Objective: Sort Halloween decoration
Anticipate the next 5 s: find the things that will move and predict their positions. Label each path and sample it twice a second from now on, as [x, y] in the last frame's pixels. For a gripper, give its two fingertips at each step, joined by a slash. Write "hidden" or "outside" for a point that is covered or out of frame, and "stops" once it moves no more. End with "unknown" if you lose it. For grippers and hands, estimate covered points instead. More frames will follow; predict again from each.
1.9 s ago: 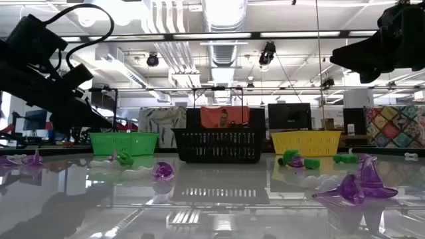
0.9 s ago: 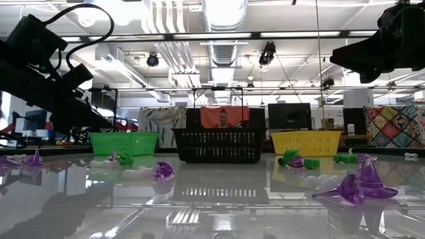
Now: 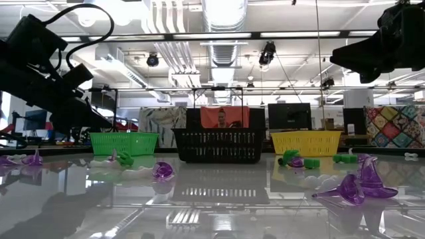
robot's left gripper: [110, 125]/[110, 125] [110, 125]/[110, 125] [110, 125]/[110, 125] [124, 100]/[124, 100] [138, 4]/[138, 4] [151, 20]/[151, 20] [125, 17]/[125, 17] [135, 25]/[135, 25] [138, 32]/[138, 32] [139, 32]/[139, 32] [139, 28]/[139, 28]
robot's right gripper: [332, 66]/[329, 70] [332, 66]/[329, 70] [332, 66]/[329, 70] [332, 66]/[329, 70] [326, 46]/[324, 55] [332, 85]/[337, 92] [352, 110]/[359, 115] [352, 119]/[358, 123] [353, 133]/[361, 137] [340, 131]/[345, 132] [332, 139]/[339, 139]

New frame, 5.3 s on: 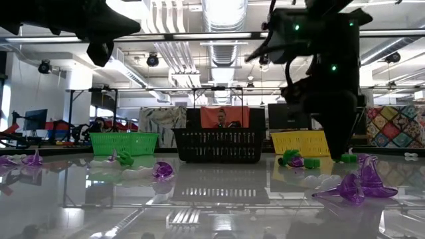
green plastic toy: [345, 159] [345, 159] [335, 140] [269, 80] [227, 91] [217, 116] hidden hidden hidden hidden hidden
robot's left gripper: [139, 28]/[139, 28] [139, 28]/[139, 28] [139, 28]/[139, 28] [139, 28]/[139, 28] [139, 27]/[139, 27] [139, 27]/[139, 27] [139, 27]/[139, 27] [139, 27]/[139, 27] [121, 63]/[121, 63] [79, 115]/[79, 115] [51, 132]/[51, 132]
robot's right gripper: [337, 160]/[341, 155] [337, 161]/[337, 160] [327, 141]/[327, 140] [261, 73]/[261, 73] [221, 85]/[221, 85] [213, 114]/[213, 114] [210, 106]/[212, 107] [208, 97]/[214, 101] [225, 74]/[230, 81] [228, 71]/[232, 78] [228, 72]/[233, 79]

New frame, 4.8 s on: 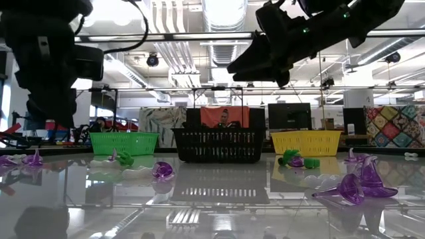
purple witch hat: [36, 158] [36, 158] [36, 158] [36, 158] [38, 156] [65, 136] [133, 86] hidden hidden hidden hidden
robot's left gripper: [66, 126]/[66, 126] [50, 138]/[50, 138] [43, 148]/[39, 149] [37, 155]/[32, 157] [35, 156]/[35, 157] [65, 131]/[65, 131] [137, 80]/[137, 80] [117, 115]/[117, 115] [119, 126]/[119, 126] [121, 124]/[123, 125] [134, 101]/[138, 101]

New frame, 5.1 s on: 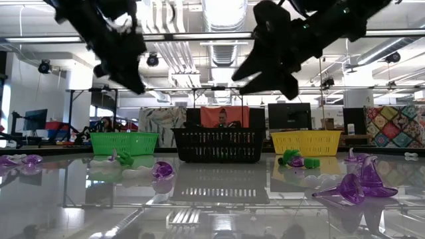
purple witch hat: [367, 163] [367, 163] [367, 163] [367, 163] [367, 163] [367, 163] [367, 163] [368, 159] [318, 119] [233, 57] [195, 75]
robot's left gripper: [141, 90]/[145, 89] [161, 46]/[162, 40] [159, 35]/[158, 28] [159, 35]/[158, 28] [160, 37]/[160, 30] [160, 37]/[160, 30] [160, 37]/[160, 30] [160, 37]/[160, 30] [160, 36]/[160, 30] [148, 8]/[148, 1] [130, 2]/outside
robot's right gripper: [235, 84]/[241, 95] [280, 96]/[289, 102] [317, 104]/[325, 107] [336, 111]/[346, 112] [366, 120]/[377, 120] [371, 131]/[384, 129] [369, 165]/[380, 160] [376, 164]/[377, 163] [341, 125]/[341, 125] [228, 59]/[228, 59] [192, 79]/[192, 79]

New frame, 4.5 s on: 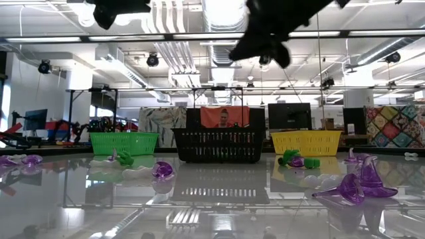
purple witch hat: [233, 57] [195, 75] [160, 94] [141, 115] hidden hidden hidden hidden hidden hidden hidden
robot's left gripper: [148, 8]/[148, 1] [130, 2]/outside outside outside [118, 0]/outside [114, 22]/[113, 14] [105, 63]/[105, 55] [87, 103]/[80, 101] [100, 130]/[96, 132] [102, 153]/[98, 157] [100, 154]/[95, 159]
robot's right gripper: [228, 59]/[228, 59] [192, 79]/[192, 79] [157, 92]/[157, 92] [138, 114]/[138, 115] [134, 116]/[141, 119] [137, 107]/[144, 109] [168, 81]/[173, 85] [192, 54]/[196, 60] [196, 54]/[201, 60] stops

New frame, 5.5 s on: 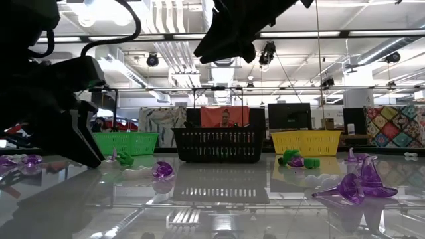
white plastic toy: [105, 164] [106, 164] [110, 144] [125, 101] [143, 51] [145, 53] [146, 55] [197, 80] [249, 105] [299, 123] hidden
robot's left gripper: [99, 166]/[96, 169] [95, 170]/[95, 170] [102, 146]/[102, 146] [131, 72]/[131, 72] [140, 51]/[140, 51] [142, 52]/[142, 52] [140, 55]/[140, 55] [141, 56]/[140, 54] [138, 69]/[133, 59] [138, 70]/[134, 60] [134, 76]/[131, 62]
robot's right gripper: [196, 55]/[201, 61] [197, 56]/[201, 61] [200, 68]/[204, 73] [191, 48]/[193, 57] [175, 37]/[176, 49] [147, 52]/[150, 62] [149, 53]/[150, 57] [153, 63]/[153, 63] [241, 108]/[241, 108] [301, 123]/[304, 123] [292, 121]/[299, 120]

